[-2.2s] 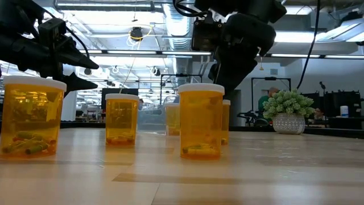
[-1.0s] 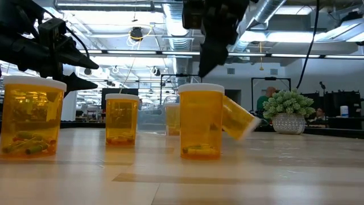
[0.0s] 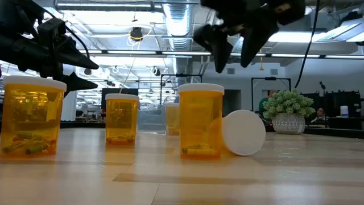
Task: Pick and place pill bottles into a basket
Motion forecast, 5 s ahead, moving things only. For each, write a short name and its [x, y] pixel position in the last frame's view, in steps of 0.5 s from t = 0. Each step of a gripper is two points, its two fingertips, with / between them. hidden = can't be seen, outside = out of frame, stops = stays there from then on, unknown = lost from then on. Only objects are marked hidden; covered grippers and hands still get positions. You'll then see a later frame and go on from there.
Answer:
amber pill bottle with white cap: [234, 133] [246, 133] [245, 133] [246, 133] [246, 133] [247, 133] [248, 133] [237, 132] [229, 130] [224, 125] [226, 113]
robot's right gripper: [243, 66]/[220, 72] [238, 106]/[208, 101] [239, 105]/[208, 98] [238, 103]/[208, 96] [261, 102]/[224, 96] [267, 108]/[227, 101] [268, 120]/[229, 112] [256, 135]/[217, 126] [248, 143]/[215, 136] [243, 139]/[212, 132] [241, 122]/[218, 120]

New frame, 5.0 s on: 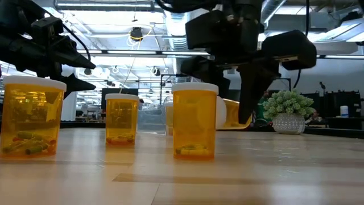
amber pill bottle with white cap: [226, 113] [210, 101] [188, 73] [160, 44] [155, 43] [166, 61] [170, 73] [163, 74] [158, 79] [157, 85] [153, 100]
robot's right gripper: [241, 122]/[218, 120] [220, 108]/[209, 108] [191, 76]/[185, 81] [161, 43]/[161, 50] [152, 45]/[156, 51] [158, 55]/[163, 60] [169, 73]/[171, 79] [161, 71]/[161, 79] [157, 80]/[158, 87] [153, 87]/[158, 92] [148, 103]/[156, 107]

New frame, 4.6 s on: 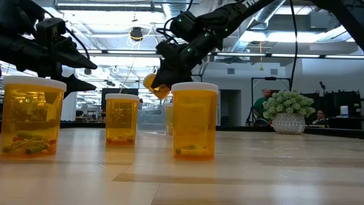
amber pill bottle with white cap: [156, 86] [152, 103] [151, 114] [155, 120] [157, 124] stops
robot's left gripper: [96, 88]/[97, 69] [95, 87]/[96, 69] [95, 87]/[96, 69] [95, 87]/[96, 69] [97, 87]/[98, 69] [100, 55]/[93, 39] [111, 31]/[100, 15] [75, 55]/[44, 39] [68, 54]/[10, 31] [65, 62]/outside [77, 62]/[8, 51]
robot's right gripper: [152, 88]/[158, 93] [147, 106]/[155, 110] [145, 103]/[154, 108] [148, 106]/[157, 110] [164, 61]/[166, 70] [248, 48]/[245, 57] [252, 45]/[253, 46] [263, 39]/[268, 40] [268, 39]/[273, 39] [268, 39]/[273, 39] [271, 38]/[276, 39]

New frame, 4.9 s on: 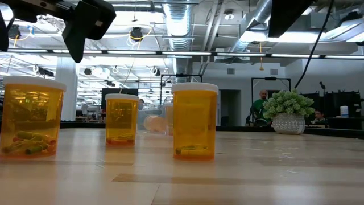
amber pill bottle with white cap: [32, 117] [32, 117] [32, 117] [32, 117] [32, 117] [32, 117] [32, 117] [34, 117] [45, 104] [62, 74] [98, 42]
robot's left gripper: [77, 61]/[7, 50] [81, 65]/[19, 54] [76, 81]/[10, 73] [72, 77]/outside [65, 88]/outside [66, 99]/outside [70, 112]/outside [63, 113]/[1, 111] [60, 113]/[5, 111] [63, 88]/[12, 82] [109, 43]/[79, 37]
robot's right gripper: [272, 38]/[276, 39] [270, 38]/[274, 39] [271, 37]/[275, 38] [274, 34]/[278, 35] [272, 34]/[277, 36] [270, 33]/[275, 35] [269, 32]/[274, 35] [268, 31]/[273, 35] [268, 31]/[273, 35] [264, 29]/[269, 33] [262, 31]/[267, 35]

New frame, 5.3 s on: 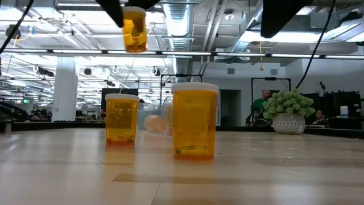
amber pill bottle with white cap: [134, 30] [165, 50] [164, 74] [160, 91] [156, 106] [153, 108] [152, 109] [148, 116] stops
amber pill bottle with white cap: [174, 120] [174, 120] [174, 120] [173, 120] [172, 120] [167, 119] stops
clear plastic basket: [166, 118] [166, 118] [166, 118] [165, 118] [163, 118] [159, 118] stops
robot's left gripper: [139, 33]/[122, 29] [165, 50]/[157, 49] [165, 76]/[158, 75] [159, 99]/[151, 96] [158, 107]/[148, 104] [154, 109]/[144, 105] [154, 109]/[143, 105] [155, 110]/[142, 106] [148, 104]/[133, 98] [158, 43]/[148, 29] outside
robot's right gripper: [264, 38]/[269, 39] [254, 31]/[259, 31] [248, 39]/[252, 38] [246, 40]/[250, 39] [245, 40]/[249, 39] [245, 40]/[249, 40] [245, 40]/[249, 40] [245, 40]/[249, 40] [245, 40]/[249, 40] [242, 33]/[246, 33] [229, 4]/[231, 11]

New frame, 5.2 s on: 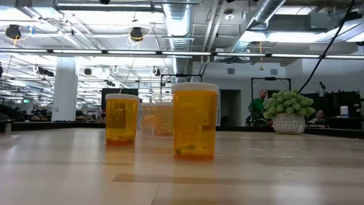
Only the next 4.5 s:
robot's left gripper: outside [123, 9]/outside [121, 7]/outside [119, 8]/outside [117, 13]/outside [116, 14]/outside stops
robot's right gripper: outside/[227, 1] outside outside/[222, 13] outside/[222, 26] [220, 26]/[217, 53] [203, 30]/[205, 57] [187, 33]/[192, 59] [189, 37]/[192, 69] [206, 42]/[193, 67] [210, 75]/[194, 88]

